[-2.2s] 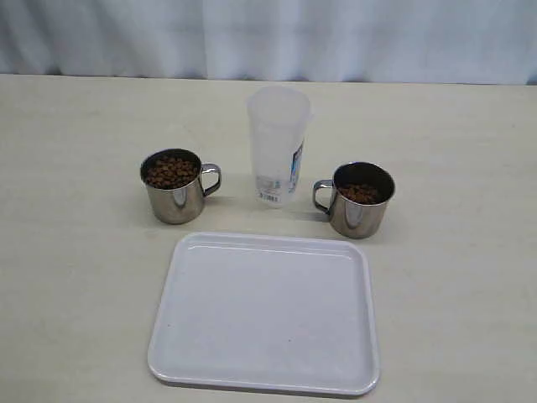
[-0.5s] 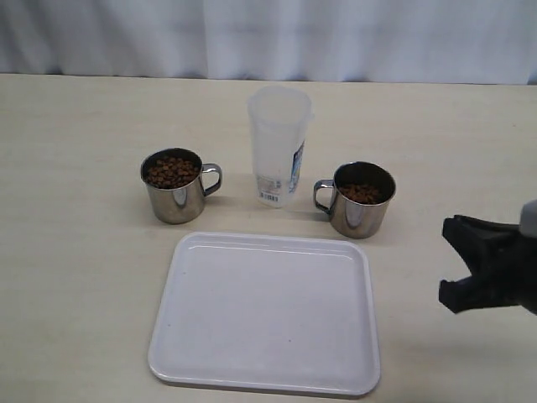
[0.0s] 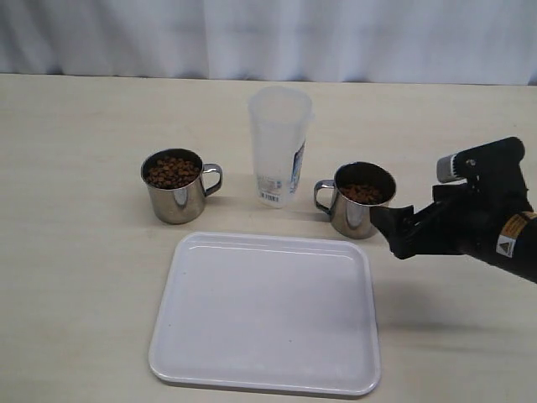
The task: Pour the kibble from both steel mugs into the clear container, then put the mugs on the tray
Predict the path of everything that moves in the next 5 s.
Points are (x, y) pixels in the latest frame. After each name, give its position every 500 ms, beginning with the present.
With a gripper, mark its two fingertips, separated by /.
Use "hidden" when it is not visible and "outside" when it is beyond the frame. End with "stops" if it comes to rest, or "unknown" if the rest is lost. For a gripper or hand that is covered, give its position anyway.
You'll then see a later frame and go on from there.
steel mug: (359, 200) (359, 200) (361, 193) (364, 187) (366, 181) (367, 179) (374, 171) (456, 147) (466, 170) (474, 181) (478, 179)
robot's right gripper: (380, 209)/(426, 193) (358, 212)/(398, 189) (355, 195)/(393, 176) (341, 194)/(376, 176) (340, 183)/(375, 164) (341, 180)/(372, 163) (345, 175)/(376, 155) (427, 146)/(475, 128) (436, 170)/(485, 154) (435, 176)/(479, 161) (445, 150)/(496, 133)

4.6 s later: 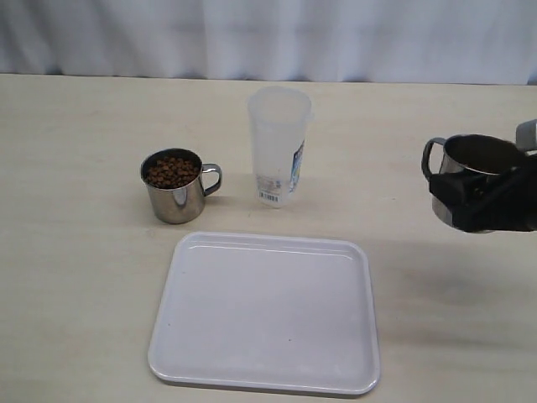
steel mug: (476, 182) (478, 178) (479, 171) (472, 154) (466, 138) (432, 105) (376, 68) (343, 54) (331, 53) (327, 52) (323, 51)
robot's right gripper: (440, 177)/(484, 162) (436, 145)/(487, 124) (446, 182)/(497, 170) (459, 181)/(509, 172) (447, 159)/(502, 140) (406, 99)/(458, 68) (344, 70)/(381, 28) (319, 65)/(347, 17) (314, 62)/(336, 12) (307, 72)/(323, 20) (303, 74)/(315, 22)

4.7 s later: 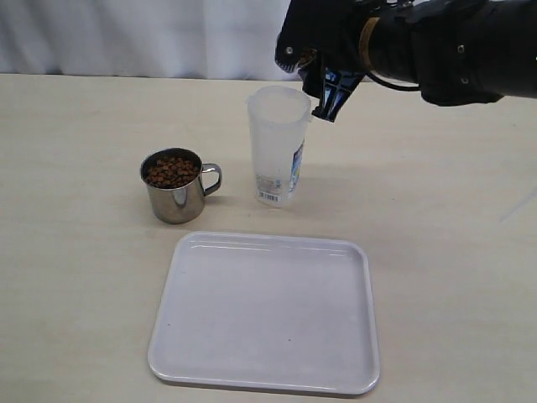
steel mug: (325, 51) (322, 51) (320, 51) (319, 51) (317, 51) (315, 50) (314, 48) (313, 47) (312, 46) (311, 45) (301, 46)
robot's right gripper: (304, 62)/(320, 9) (303, 74)/(312, 22) (302, 72)/(306, 18) (306, 71)/(307, 17) (304, 72)/(300, 19) (307, 72)/(297, 20) (307, 69)/(295, 18) (309, 68)/(293, 19) (311, 68)/(291, 20) (310, 67)/(290, 20) (301, 69)/(279, 22)

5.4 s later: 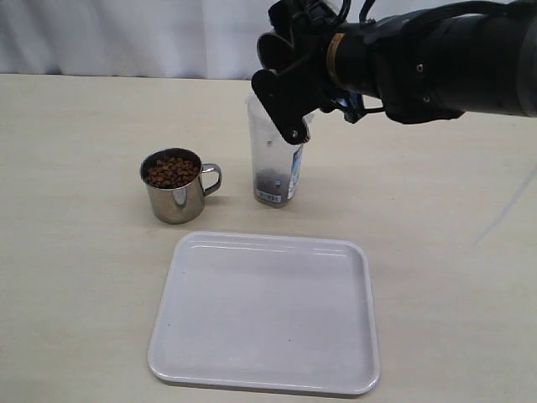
steel mug: (299, 44) (299, 43) (300, 42) (298, 34) (296, 34) (290, 35) (285, 36) (285, 38) (287, 39) (294, 42) (303, 45)
robot's right gripper: (301, 68)/(276, 23) (303, 66)/(276, 24) (305, 65)/(277, 24) (304, 54)/(274, 12) (302, 54)/(271, 14) (294, 54)/(258, 19) (296, 50)/(255, 21) (300, 63)/(258, 37) (296, 61)/(252, 34) (295, 70)/(252, 42) (307, 63)/(263, 35)

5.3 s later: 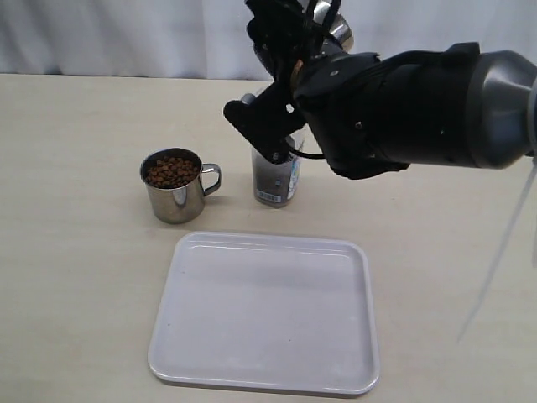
steel mug: (310, 46) (369, 15) (377, 90) (385, 165) (375, 193) (374, 198) stops
robot's right gripper: (307, 65)/(274, 24) (346, 29)/outside (365, 106)/(401, 77) (358, 177)/(385, 153) (348, 196)/(371, 173) (355, 186)/(383, 155) (406, 178)/(438, 171) (530, 201)/(534, 201) outside outside outside

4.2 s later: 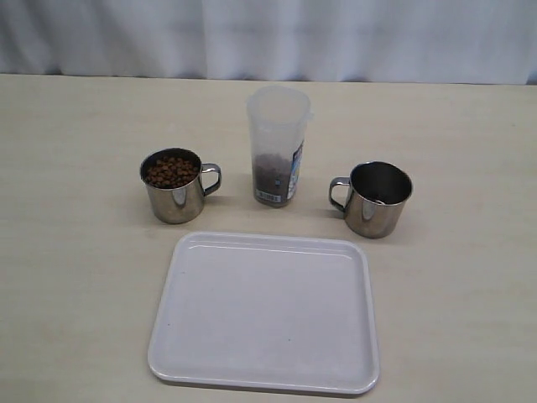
robot's left gripper: outside outside outside outside outside outside outside outside outside (13, 192)/(13, 192) (113, 189)/(150, 217)

